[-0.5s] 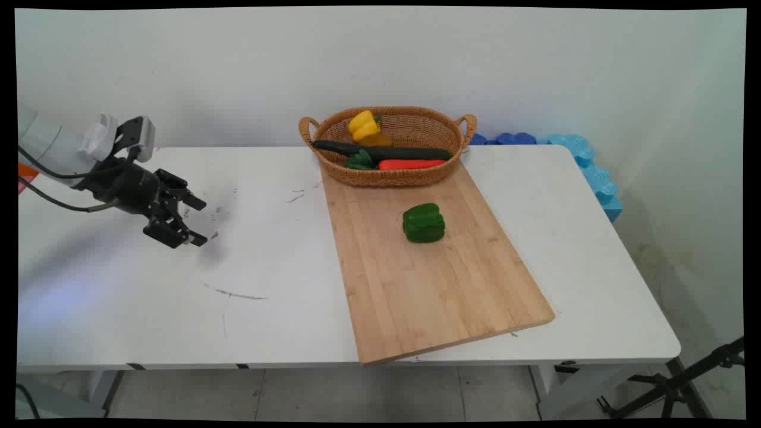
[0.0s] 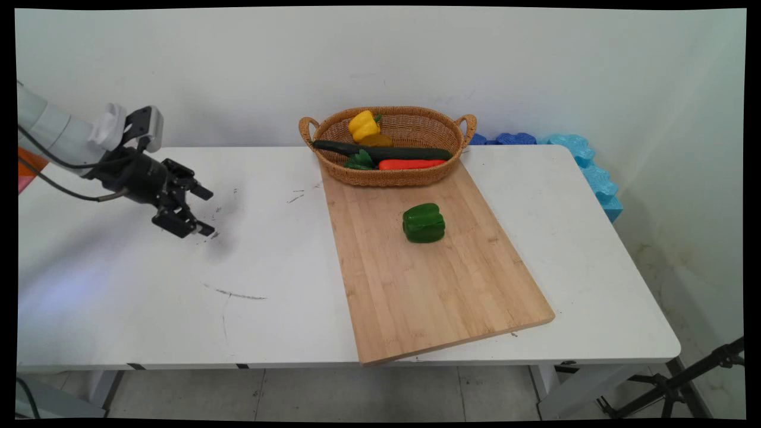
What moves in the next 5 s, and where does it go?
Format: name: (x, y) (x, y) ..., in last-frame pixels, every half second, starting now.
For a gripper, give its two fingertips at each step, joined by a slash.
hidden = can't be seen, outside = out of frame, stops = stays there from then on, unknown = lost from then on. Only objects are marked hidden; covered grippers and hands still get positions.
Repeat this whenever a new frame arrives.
robot gripper: (213, 232)/(212, 196) (253, 207)/(251, 175) (293, 182)/(291, 155) (333, 159)/(331, 135) (373, 154)/(369, 133) (403, 157)/(398, 137) (418, 158)/(412, 140) (421, 158)/(416, 141) (425, 157)/(420, 142) (425, 155)/(422, 142) (422, 150)/(418, 137)

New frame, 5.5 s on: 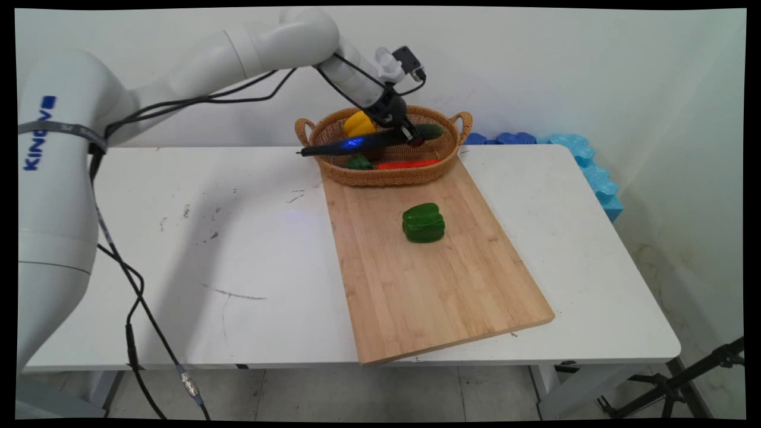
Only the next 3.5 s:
long dark green cucumber: (373, 141) (367, 133) (361, 141) (368, 171) (377, 201) (392, 235) (407, 262) (416, 278)
robot gripper: (419, 143)/(415, 130) (414, 135)/(410, 122) (413, 145)/(409, 131) (426, 173)/(423, 158) (440, 202)/(438, 187) (457, 235)/(454, 221) (469, 261)/(466, 246) (477, 277)/(473, 263)

